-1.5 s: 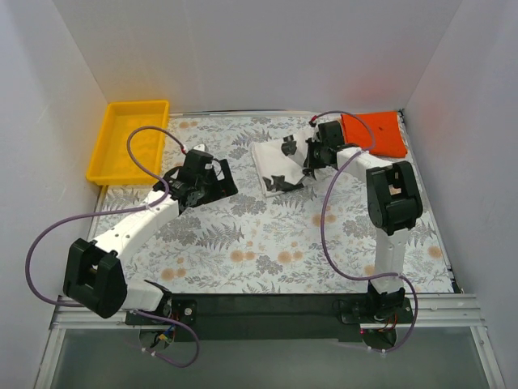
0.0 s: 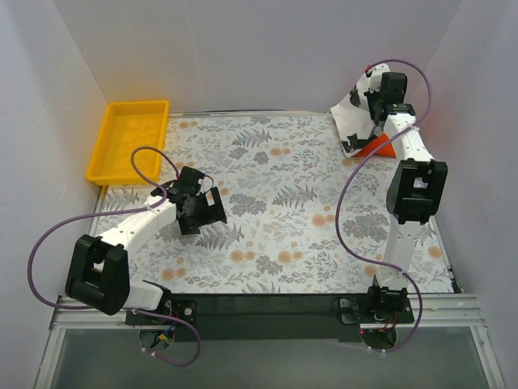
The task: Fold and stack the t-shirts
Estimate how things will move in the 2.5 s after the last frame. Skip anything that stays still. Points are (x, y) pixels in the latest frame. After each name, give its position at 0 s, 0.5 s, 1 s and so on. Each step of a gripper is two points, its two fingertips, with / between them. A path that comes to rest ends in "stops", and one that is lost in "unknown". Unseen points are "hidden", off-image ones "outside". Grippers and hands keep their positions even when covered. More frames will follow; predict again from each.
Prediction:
white t-shirt with black print: (362, 118) (368, 126) (372, 130) stops
robot's left gripper: (200, 232)/(226, 222) (200, 233)/(226, 223) (198, 230)/(224, 220) (170, 197)/(200, 183) (122, 212)/(147, 197) (127, 217)/(151, 201)
robot's right gripper: (378, 110)/(379, 110) (383, 129)/(389, 127) (390, 136)/(411, 133) (401, 117)/(436, 122) (404, 174)/(446, 181) (403, 207)/(446, 211)

